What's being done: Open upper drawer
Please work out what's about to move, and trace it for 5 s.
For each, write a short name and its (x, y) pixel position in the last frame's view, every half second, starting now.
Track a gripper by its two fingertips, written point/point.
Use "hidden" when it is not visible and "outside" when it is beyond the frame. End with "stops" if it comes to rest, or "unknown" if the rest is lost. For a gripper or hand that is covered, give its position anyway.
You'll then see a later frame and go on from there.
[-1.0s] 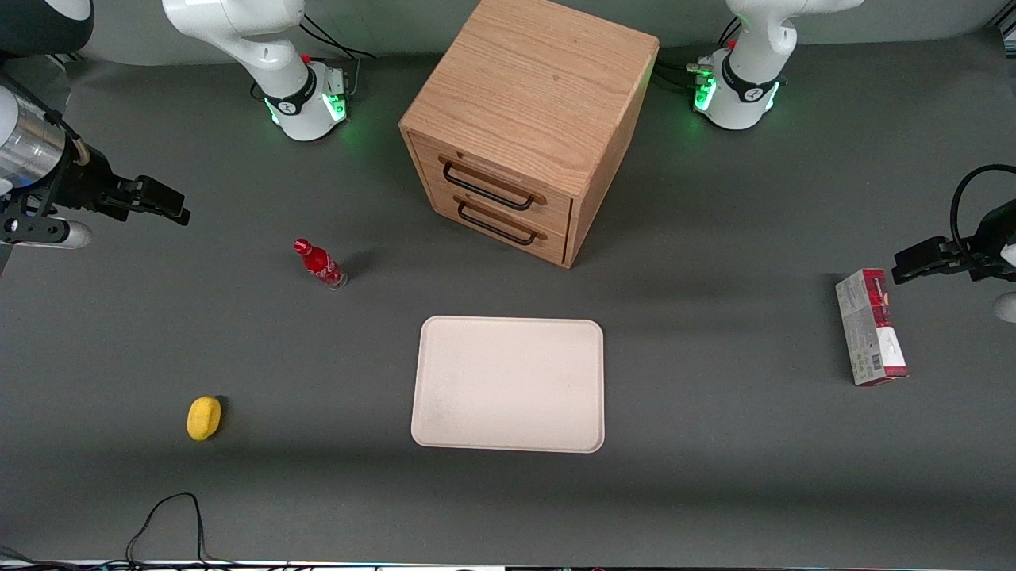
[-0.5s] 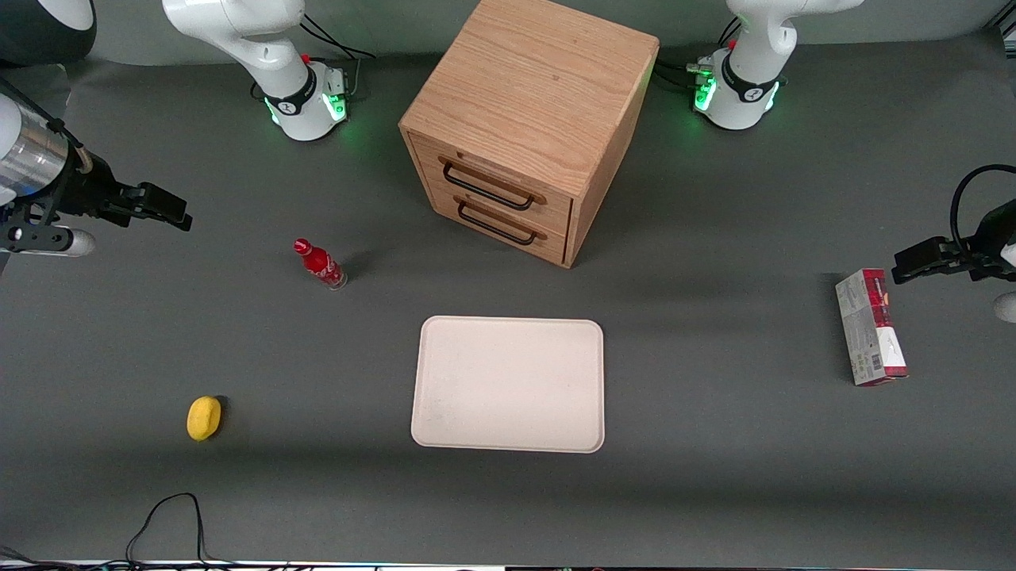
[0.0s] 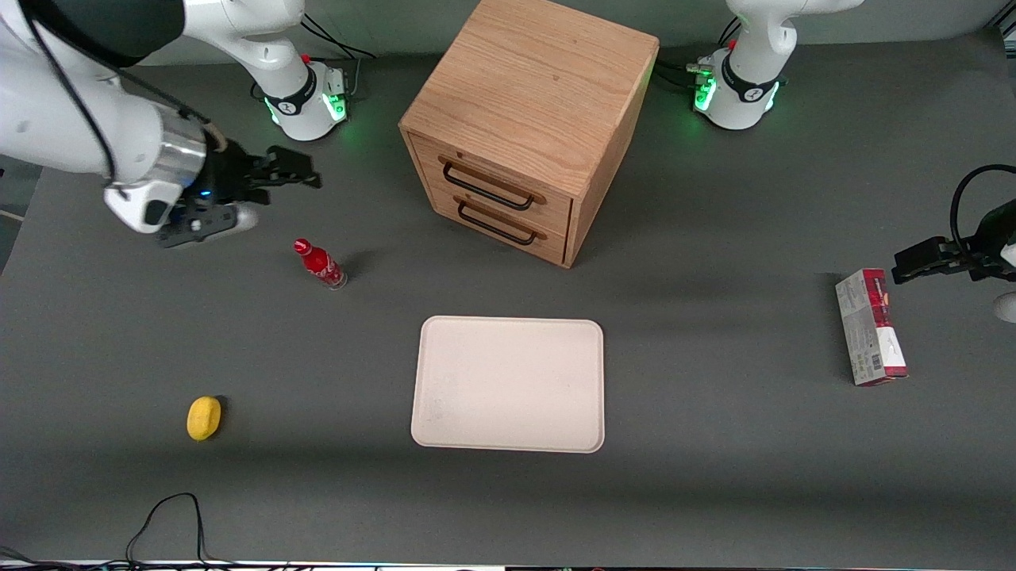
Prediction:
upper wooden drawer with black handle: (519, 127) (519, 127) (519, 127) (519, 127) (519, 127) (513, 138) (494, 174) (468, 221) (460, 235) stops
gripper: (272, 197)/(320, 181) (390, 150)/(436, 114) (455, 191)/(494, 152) (457, 222)/(488, 181) (458, 227)/(487, 188) (456, 237)/(485, 197) (424, 284)/(456, 245) (386, 337)/(419, 298) (372, 351)/(408, 312) (328, 335)/(372, 294) (163, 268)/(217, 262)

